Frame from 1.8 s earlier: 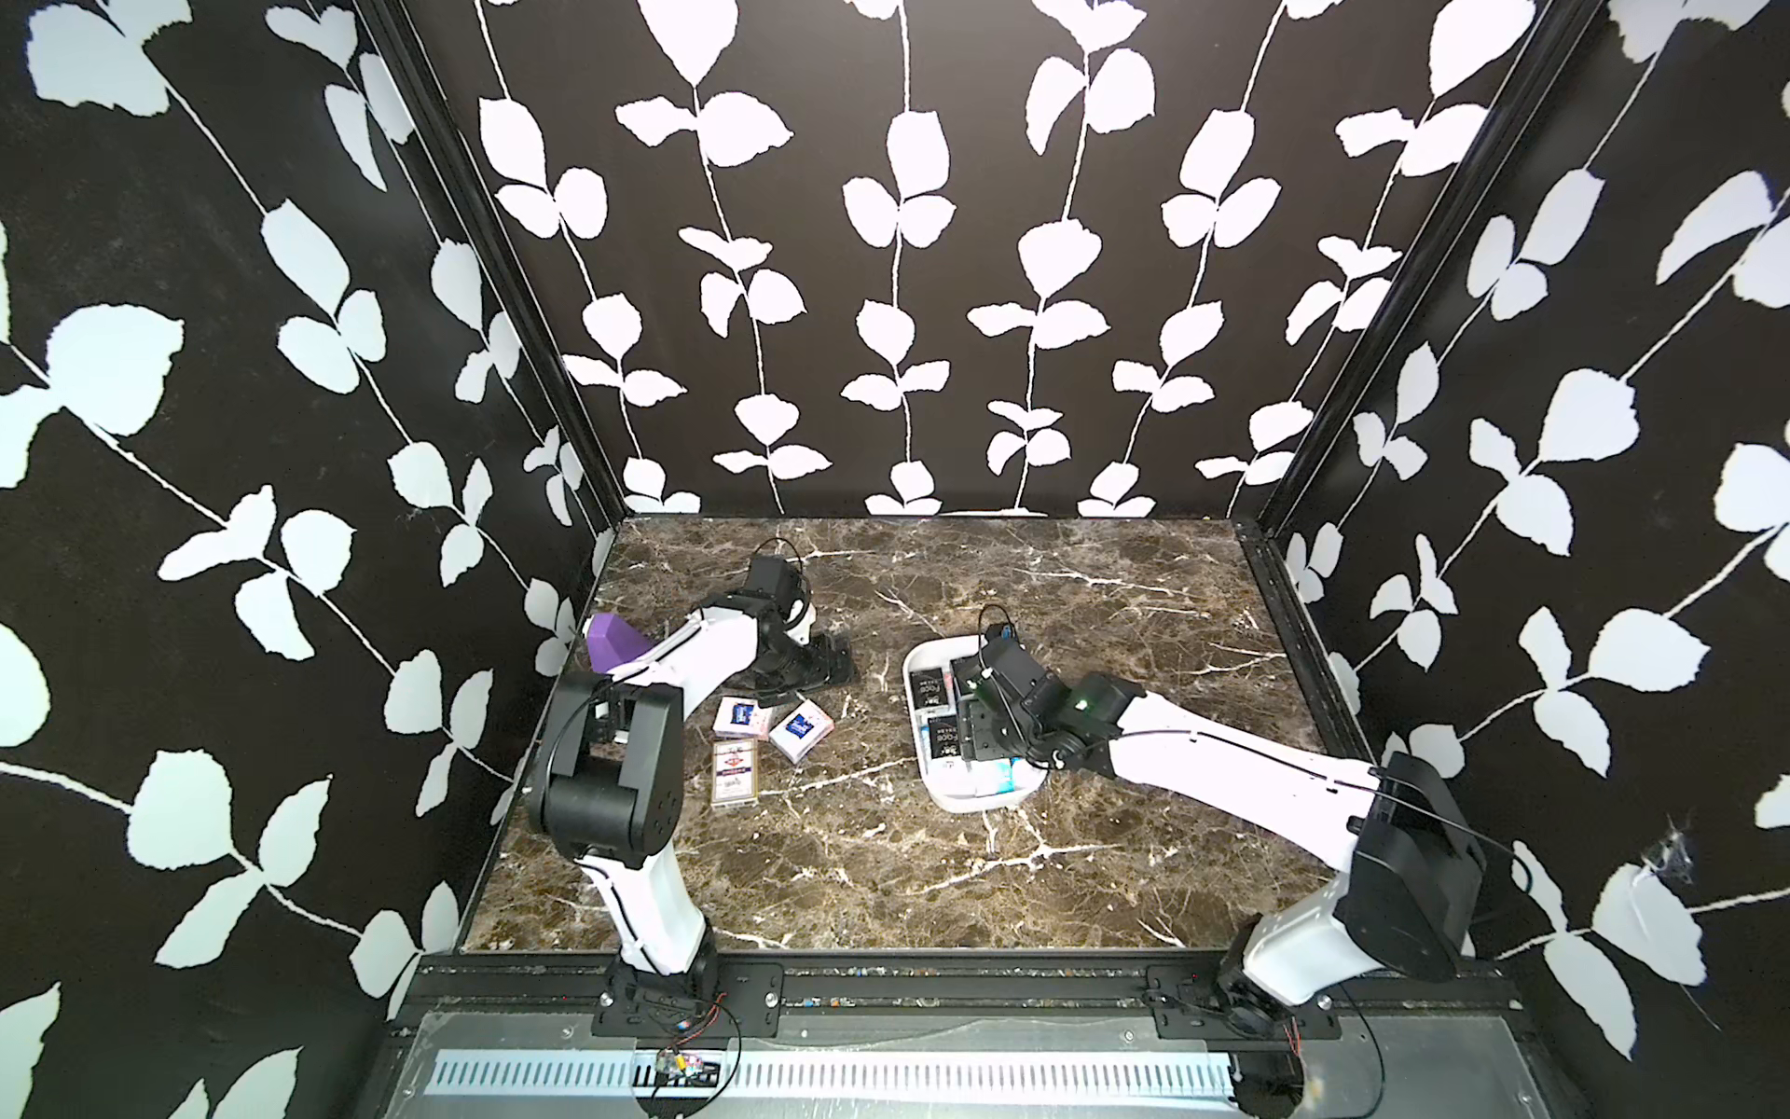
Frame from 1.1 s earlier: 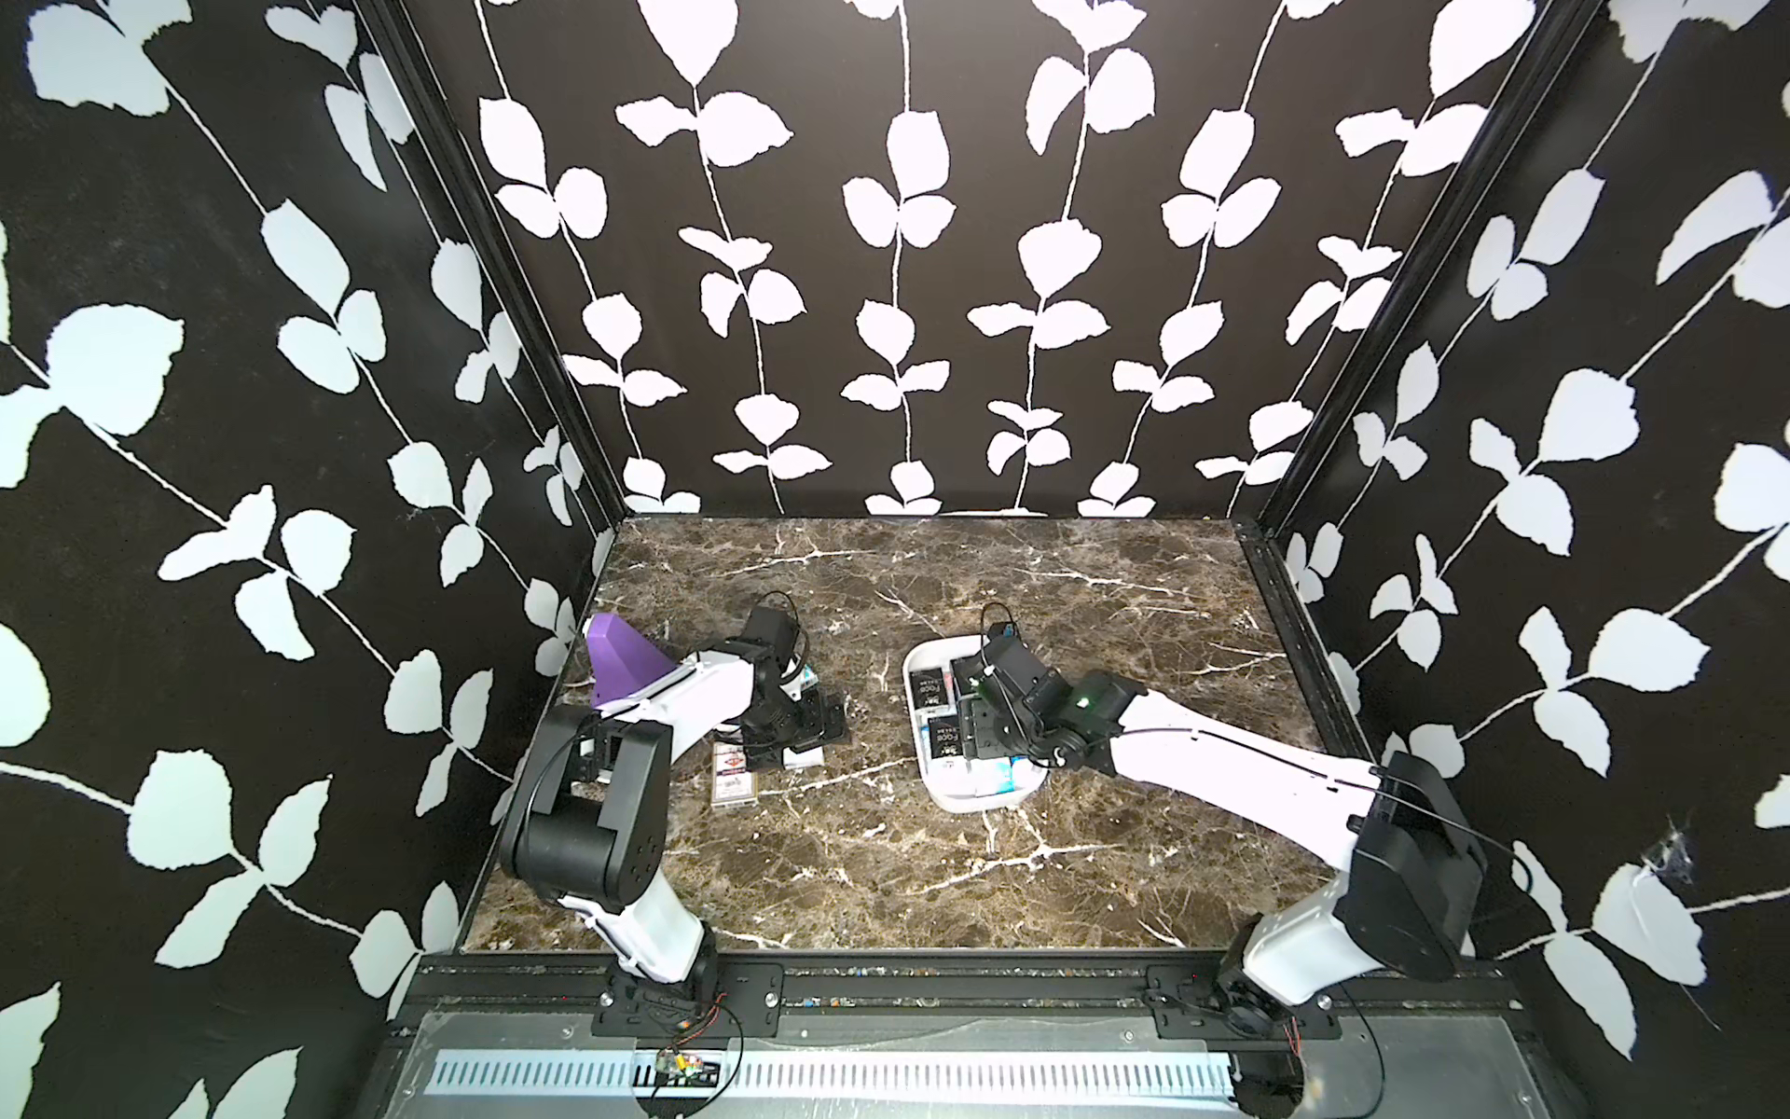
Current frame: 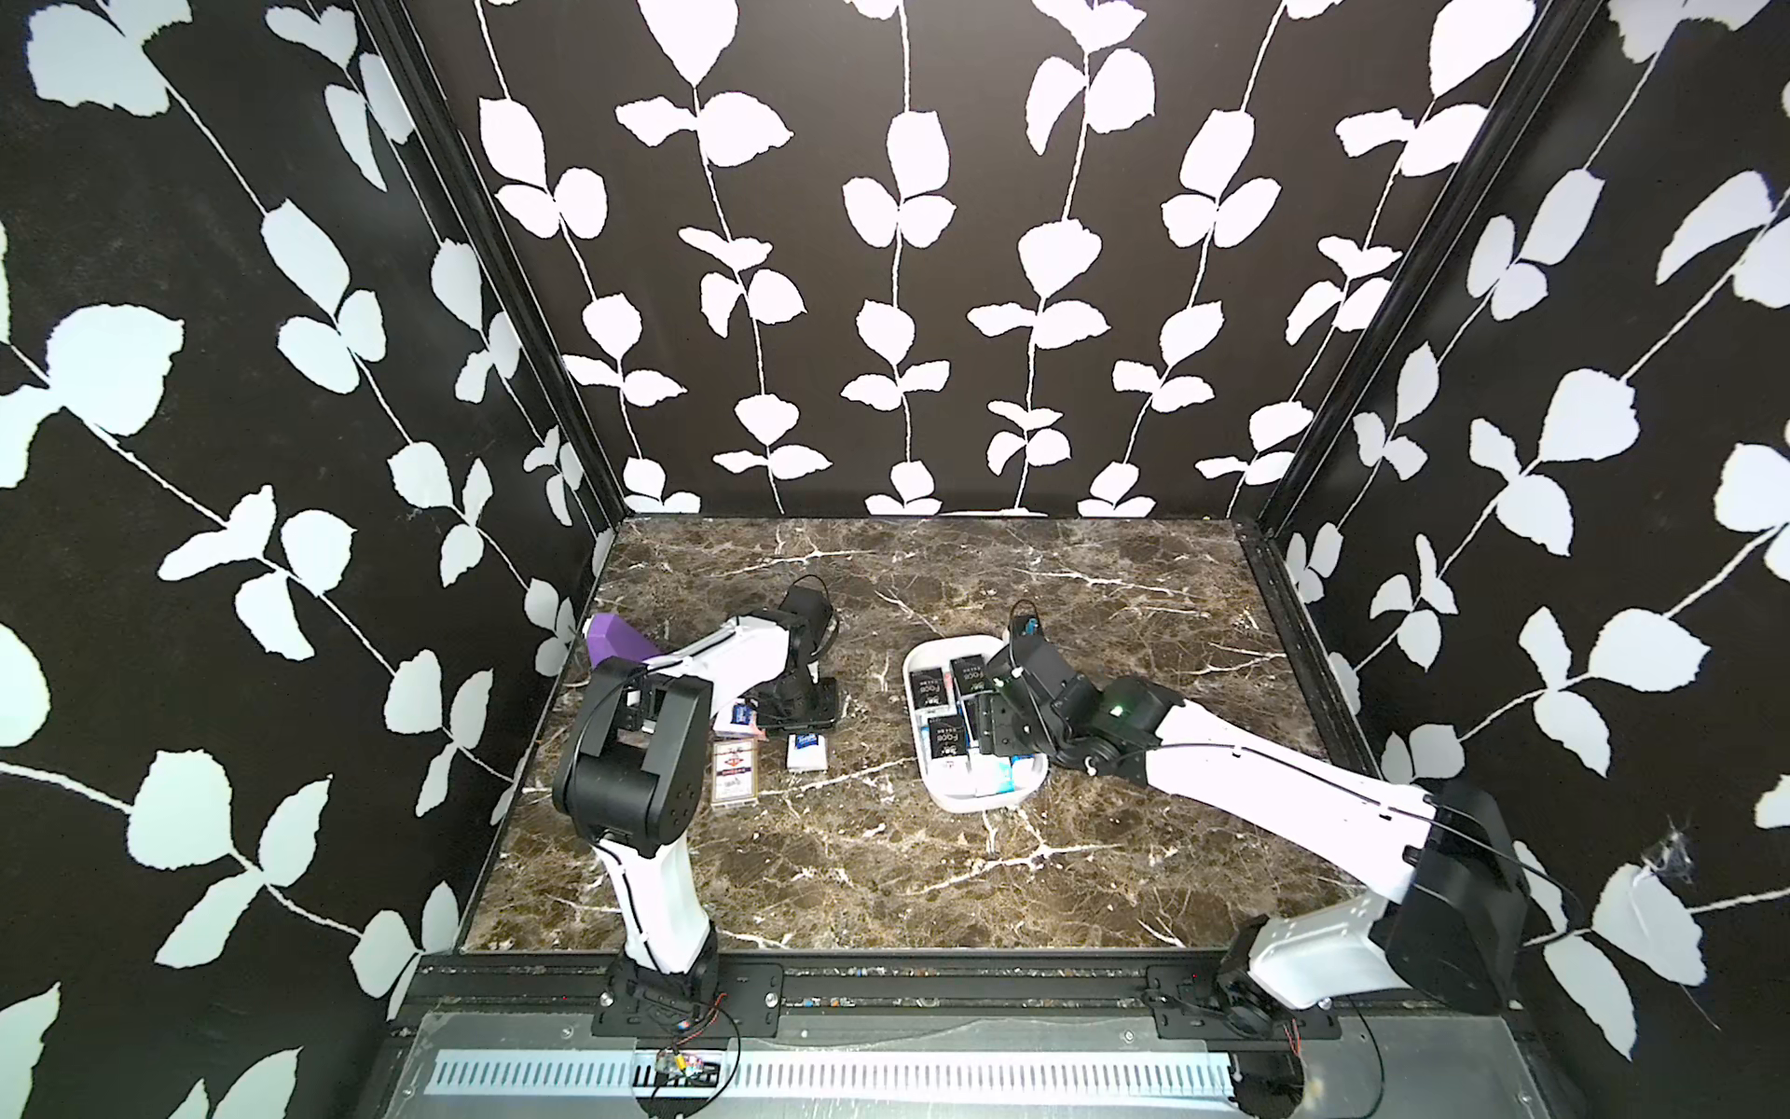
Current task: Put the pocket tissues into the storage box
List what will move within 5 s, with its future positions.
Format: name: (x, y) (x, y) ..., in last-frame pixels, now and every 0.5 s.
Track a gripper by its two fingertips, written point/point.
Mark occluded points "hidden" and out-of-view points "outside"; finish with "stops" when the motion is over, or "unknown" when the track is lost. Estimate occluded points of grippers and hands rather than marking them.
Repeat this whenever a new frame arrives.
white and blue tissue pack: (805, 747) (864, 749) (937, 761) (962, 767) stops
robot's left gripper: (799, 737)/(829, 734) (843, 725)/(870, 718) (940, 731)/(968, 727) (941, 730)/(971, 725) (927, 744)/(974, 736) (882, 703)/(941, 692) (760, 713)/(814, 688) (742, 714)/(806, 694) (725, 734)/(781, 698) (739, 739)/(765, 692) (740, 732)/(756, 694)
robot's right gripper: (977, 715)/(1028, 709) (998, 724)/(1049, 719) (1013, 729)/(1065, 727) (1027, 732)/(1079, 731) (1023, 737)/(1074, 735) (972, 733)/(1003, 729) (918, 745)/(938, 744) (913, 736)/(946, 735) (923, 705)/(960, 705) (932, 705)/(970, 705) (949, 702)/(987, 703)

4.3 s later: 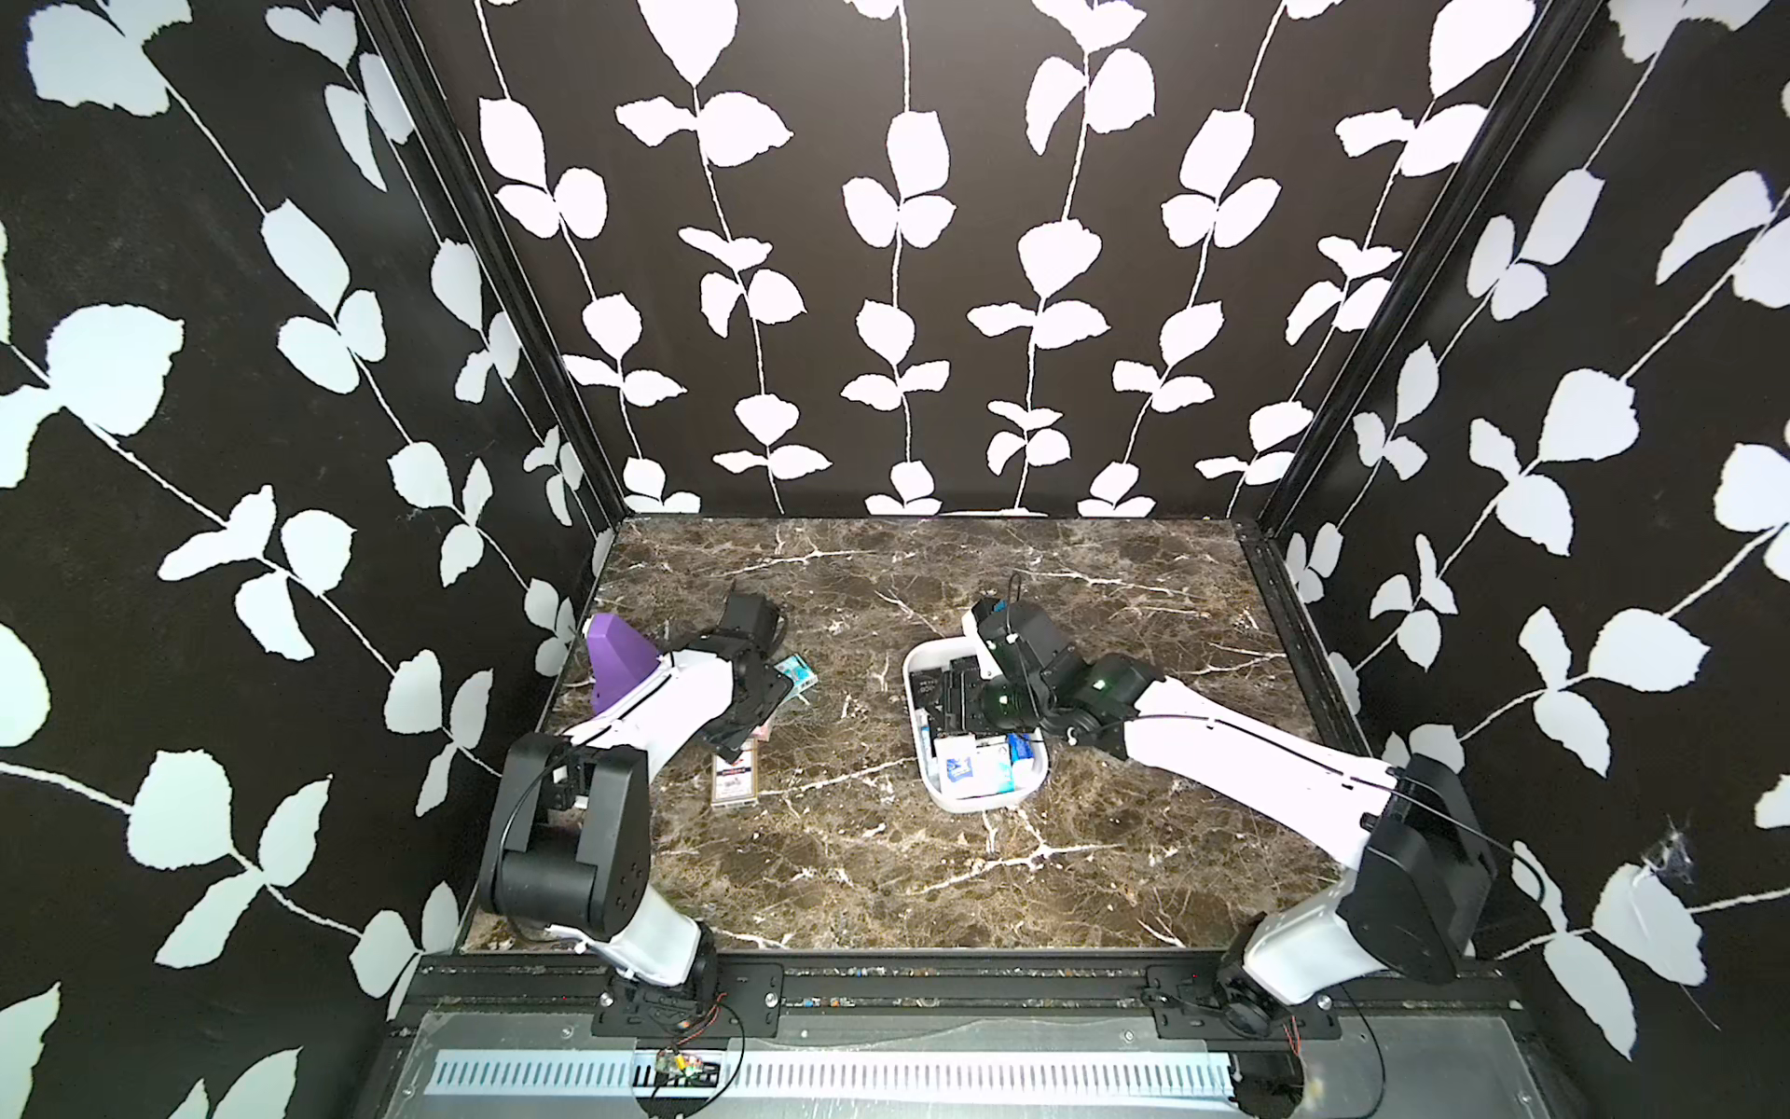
white and blue tissue pack: (741, 716) (743, 716) (744, 707) (746, 697) (747, 687) (747, 683) (747, 682) (747, 676) (746, 666) (742, 654) hidden
red and white card box: (733, 772) (733, 767) (733, 758) (733, 743) (733, 732) (733, 730) (733, 729) (736, 721) (734, 713) (724, 713) (717, 718)
robot's left gripper: (730, 744)/(765, 698) (741, 740)/(760, 698) (740, 725)/(756, 687) (743, 715)/(760, 674) (744, 705)/(755, 678) (740, 690)/(751, 669) (740, 712)/(766, 657) (745, 697)/(766, 646) (743, 679)/(765, 631) (744, 680)/(758, 645) (743, 671)/(750, 657)

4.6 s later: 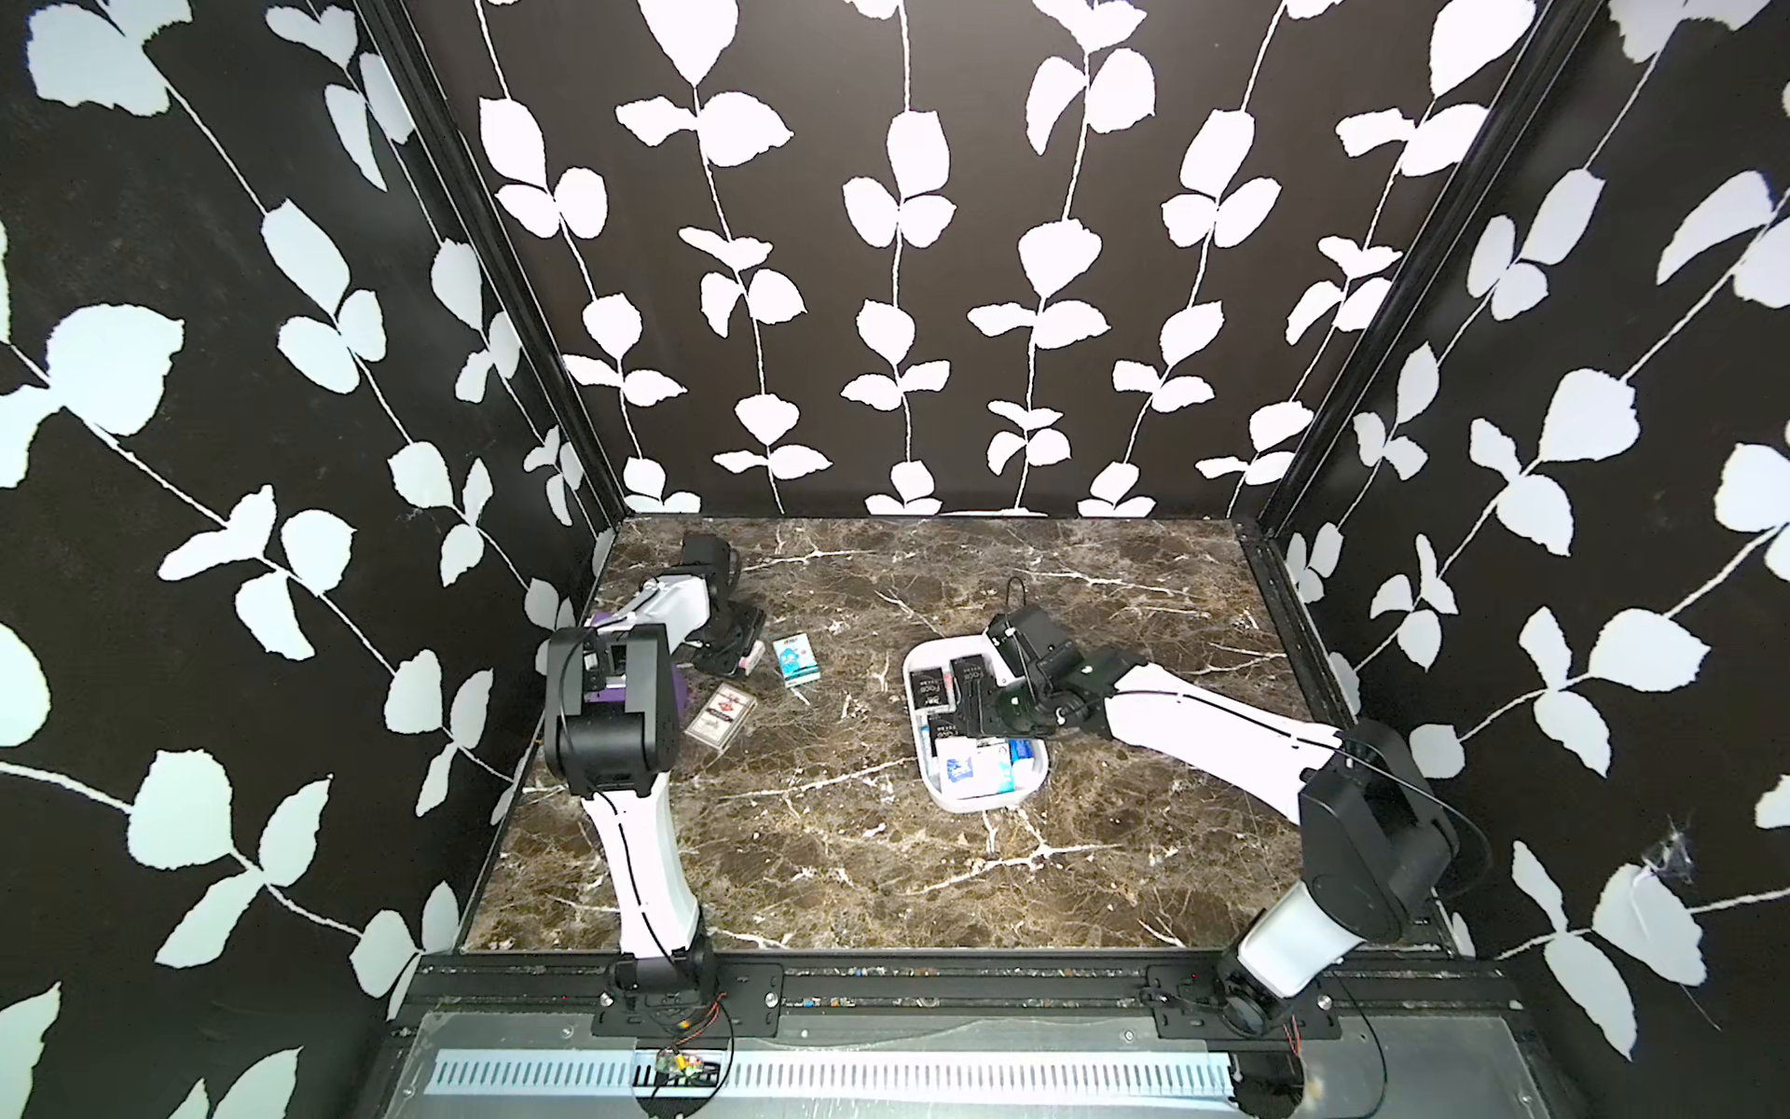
white and blue tissue pack: (741, 652) hidden hidden hidden (954, 699) stops
robot's left gripper: (742, 681)/(756, 645) (742, 672)/(749, 659) (754, 671)/(764, 658) (849, 684)/(865, 675) (947, 703)/(965, 696) (930, 703)/(977, 685) (824, 651)/(887, 631) (780, 658)/(840, 644) (773, 668)/(824, 657) (789, 661)/(814, 656) (805, 655)/(830, 645)
robot's right gripper: (955, 718)/(992, 718) (959, 714)/(996, 715) (963, 705)/(1000, 707) (998, 702)/(1036, 710) (1030, 708)/(1070, 720) (1033, 712)/(1073, 723) (1013, 704)/(1058, 711) stops

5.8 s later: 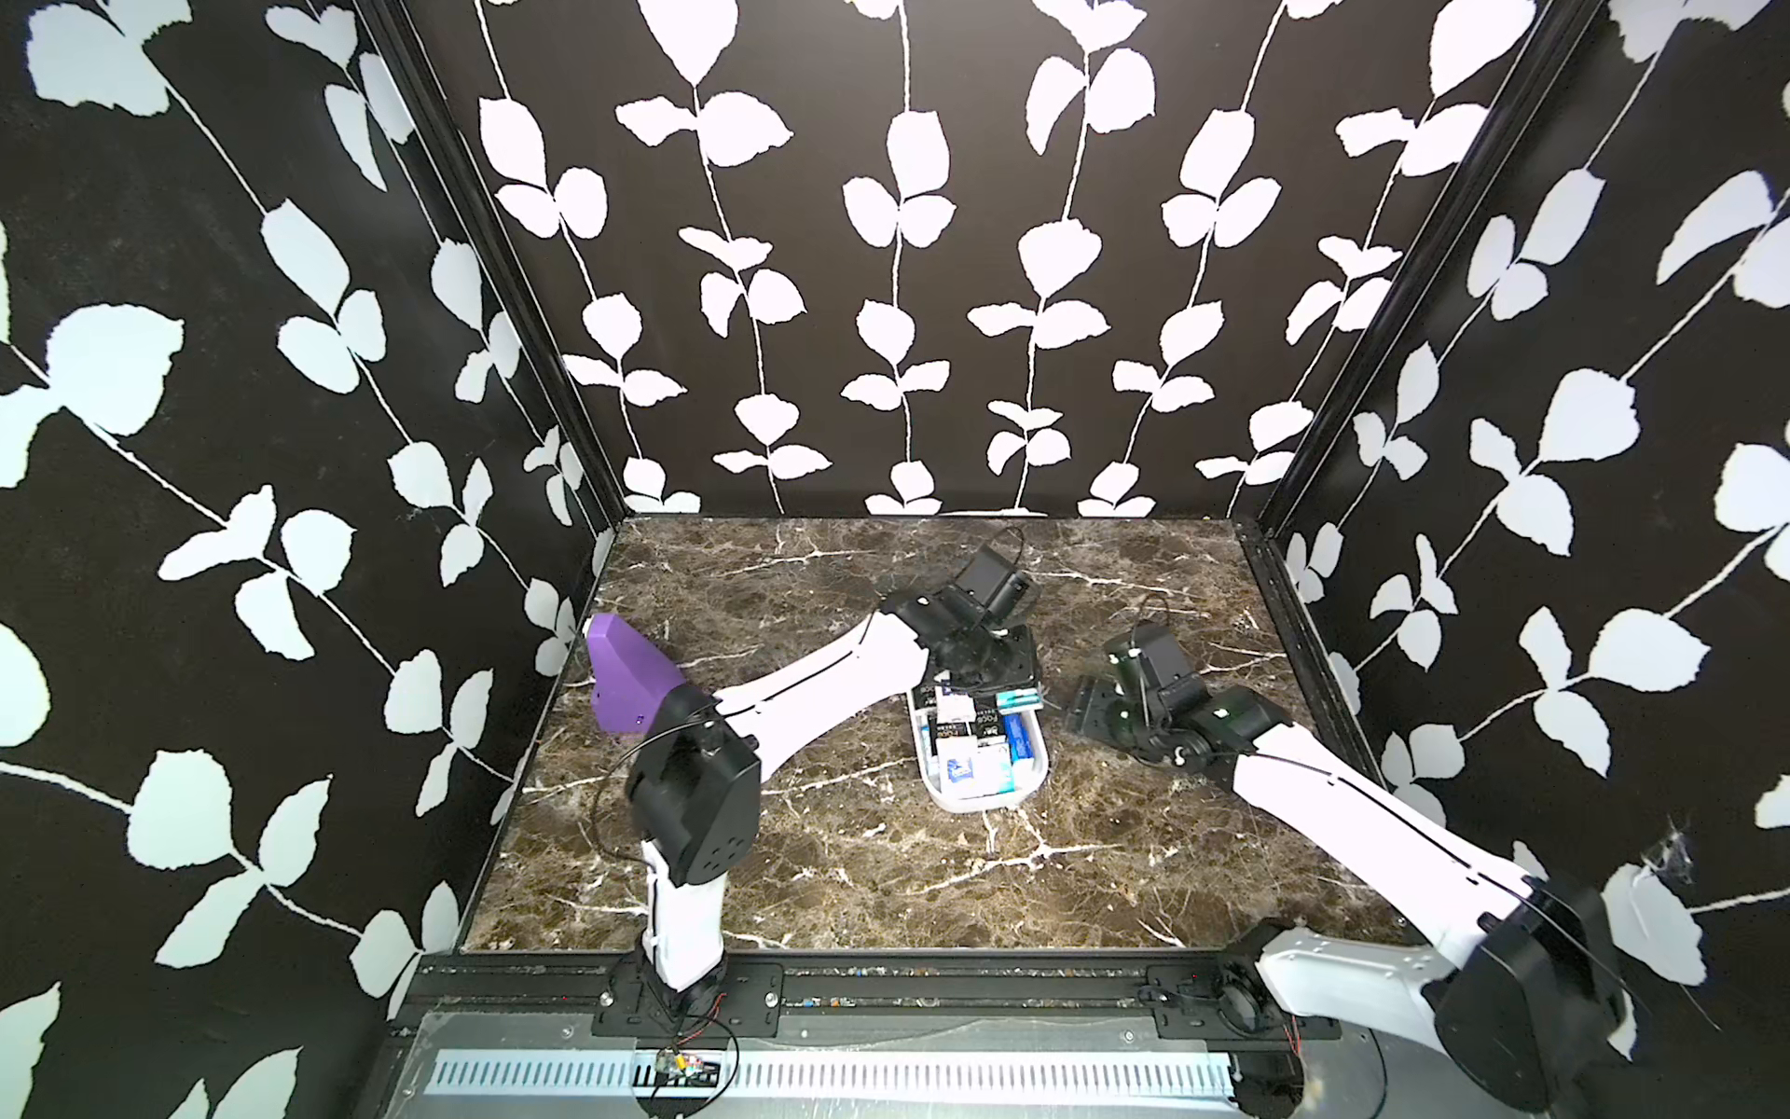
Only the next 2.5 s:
teal tissue pack: (1018, 697) (1002, 734) (989, 764) stops
robot's left gripper: (1007, 677)/(1036, 671) (995, 727)/(1025, 724) (968, 738)/(1036, 730) (810, 620)/(882, 616) (681, 696)/(747, 694) (693, 673)/(757, 674)
robot's right gripper: (1063, 703)/(1109, 720) (1108, 701)/(1154, 722) (1103, 708)/(1151, 727) (1141, 683)/(1196, 695) (1151, 665)/(1206, 666) (1174, 670)/(1242, 677)

